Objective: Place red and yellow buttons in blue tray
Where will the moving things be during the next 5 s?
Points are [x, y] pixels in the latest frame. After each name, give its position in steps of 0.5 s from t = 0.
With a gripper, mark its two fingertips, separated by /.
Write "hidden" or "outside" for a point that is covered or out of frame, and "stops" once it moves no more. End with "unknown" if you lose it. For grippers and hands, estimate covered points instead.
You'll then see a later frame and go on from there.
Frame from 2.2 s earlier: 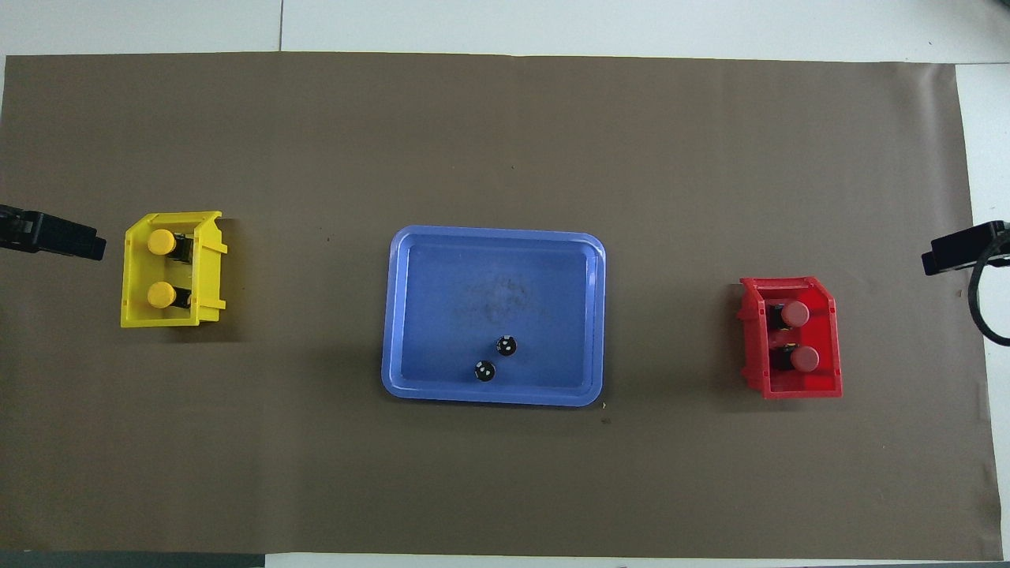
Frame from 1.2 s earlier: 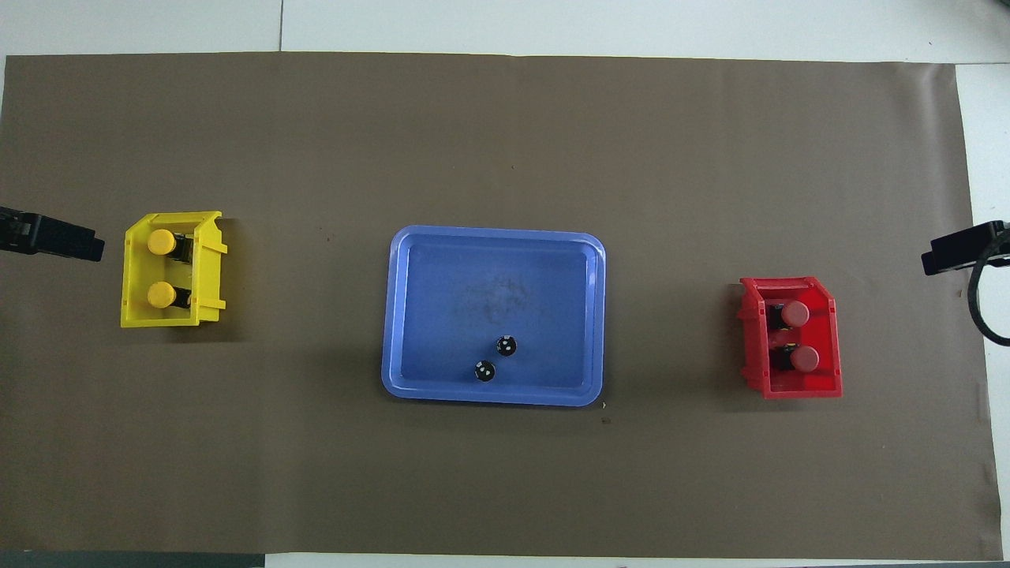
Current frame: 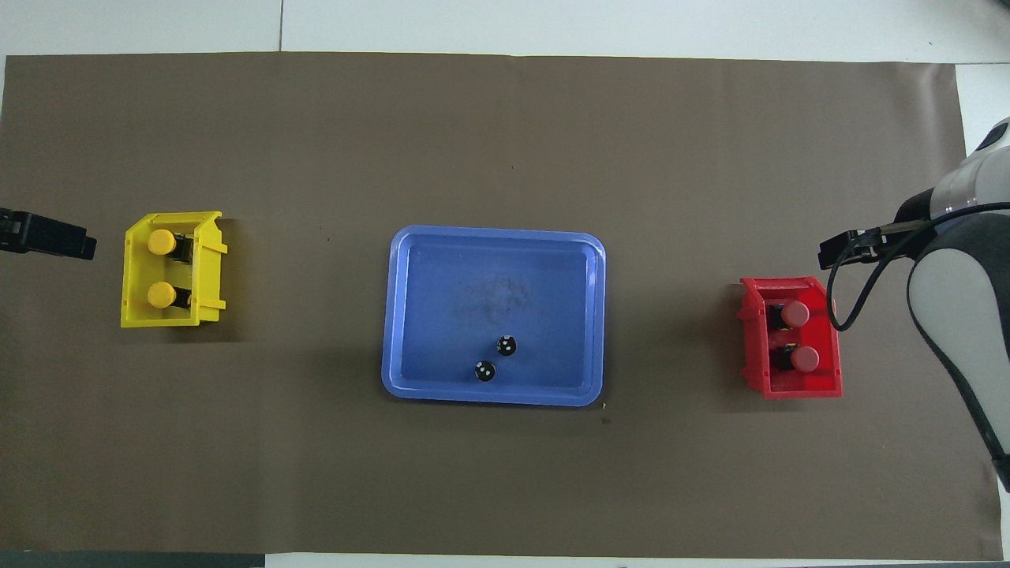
red button: [791, 316] [791, 316] [791, 316] [791, 316] [791, 316] [791, 316] [794, 314] [813, 305] [766, 285] [591, 258] hidden
robot's left gripper: [83, 247]/outside [82, 247]/outside [82, 248]/outside [92, 260]/[7, 249] [94, 266]/[9, 255] [99, 247]/[21, 242] [142, 228]/[85, 229] [171, 227]/[122, 231] [175, 226]/[131, 230] [183, 237]/[142, 241] [182, 242]/[145, 245]
robot's right gripper: [881, 253]/[825, 260] [823, 279]/[778, 286] [810, 293]/[768, 299] [815, 298]/[775, 303] [816, 305]/[778, 309] [812, 307]/[775, 312] [806, 308]/[780, 312] [828, 301]/[801, 306] [832, 255]/[801, 261] [616, 241]/[586, 242] [539, 265]/[512, 266]

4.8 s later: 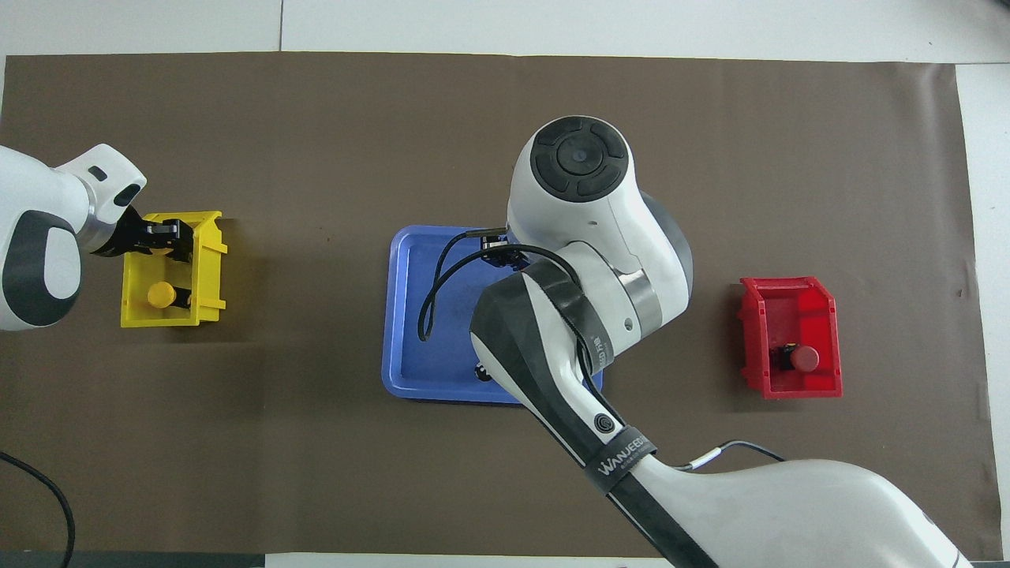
yellow button: [167, 245] [167, 244] [161, 240] [211, 228] [389, 262] hidden hidden hidden [470, 284] stops
robot's left gripper: [185, 243]/[146, 246] [171, 241]/[140, 245] [166, 236]/[139, 239] [182, 186]/[149, 187] [410, 252]/[380, 254] [448, 265]/[422, 268] [475, 280]/[449, 283] [476, 269]/[424, 277] [349, 229]/[279, 237] [169, 219]/[88, 221] [115, 222]/[36, 220]
robot's right gripper: [548, 261]/[519, 263] [532, 272]/[506, 274] [530, 286]/[504, 288] [575, 258]/[529, 260] [795, 269]/[746, 275] [823, 324]/[785, 331] [828, 334]/[790, 342] [823, 340]/[787, 348] [820, 345]/[784, 353] stops

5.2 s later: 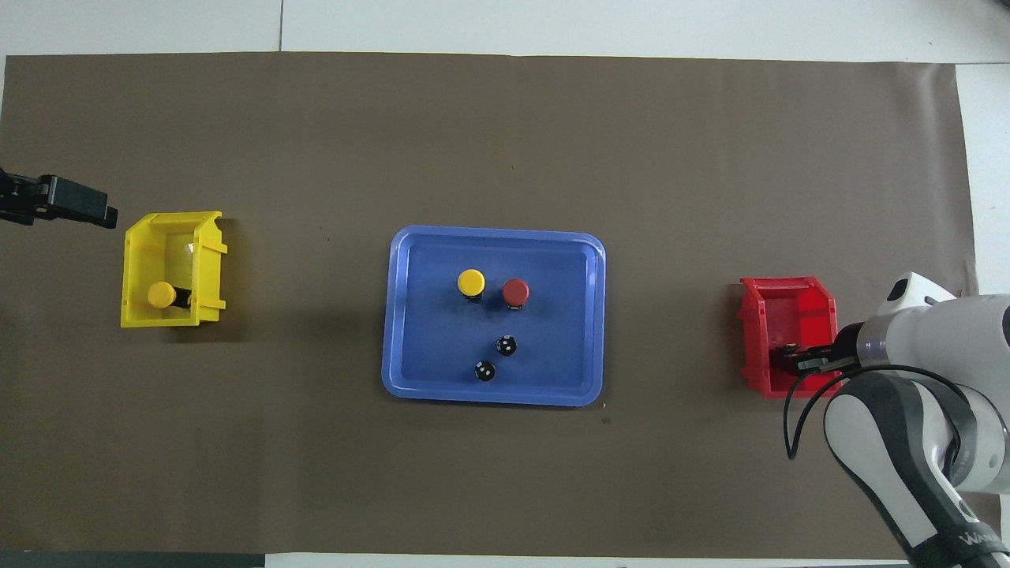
red button: [799, 360] [806, 352] [815, 302] [682, 256] [562, 249] [558, 269] [561, 285] stops
yellow button: [167, 295] [167, 295] [167, 295] [167, 295] [167, 295] [152, 281] [110, 244] [196, 249] [327, 270] [423, 285] [426, 284]
robot's left gripper: [106, 218]/[28, 216] [118, 223]/[51, 226] [149, 250]/[88, 253] [169, 281]/[126, 283] [176, 288]/[135, 291] [171, 289]/[145, 291] [100, 235]/[70, 238] [293, 235]/[262, 240] [420, 276]/[393, 278] [435, 284]/[410, 287] [436, 280]/[411, 283]
robot's right gripper: [820, 352]/[790, 360] [820, 347]/[796, 353] [842, 294]/[814, 302] [696, 240]/[666, 243] [589, 254]/[562, 255] [575, 277]/[549, 279] [581, 283]/[549, 286] [641, 250]/[582, 251] [849, 218]/[765, 209] outside/[925, 221] outside/[948, 256]

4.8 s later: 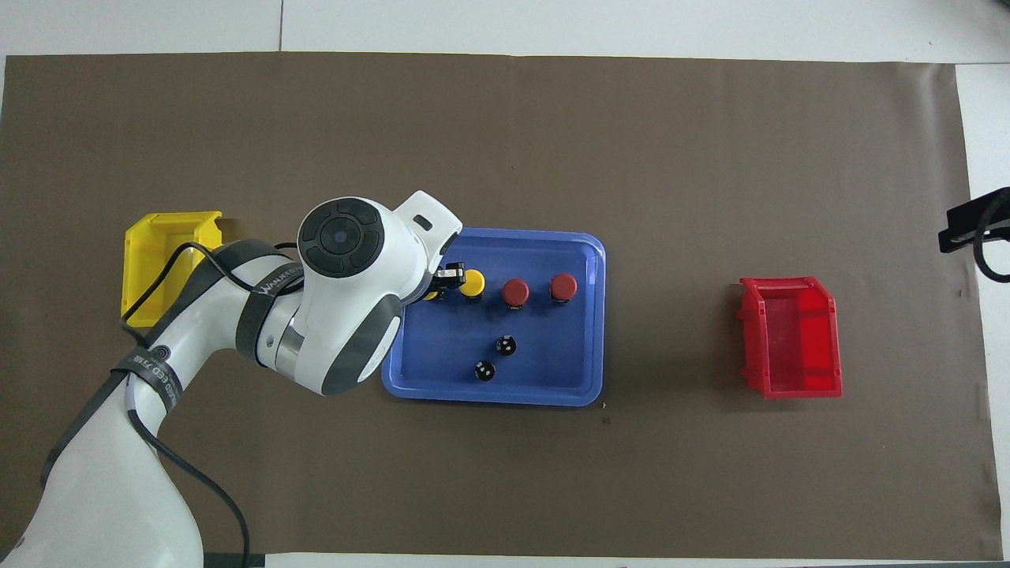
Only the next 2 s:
robot's left gripper: [437, 282]/[412, 285] [438, 278]/[402, 282] [418, 279]/[355, 284] [258, 254]/[184, 253] [136, 267]/[52, 263]
robot's right gripper: outside/[950, 239] outside/[950, 260] outside/[942, 260] outside/[928, 260] [1008, 261]/[918, 260]

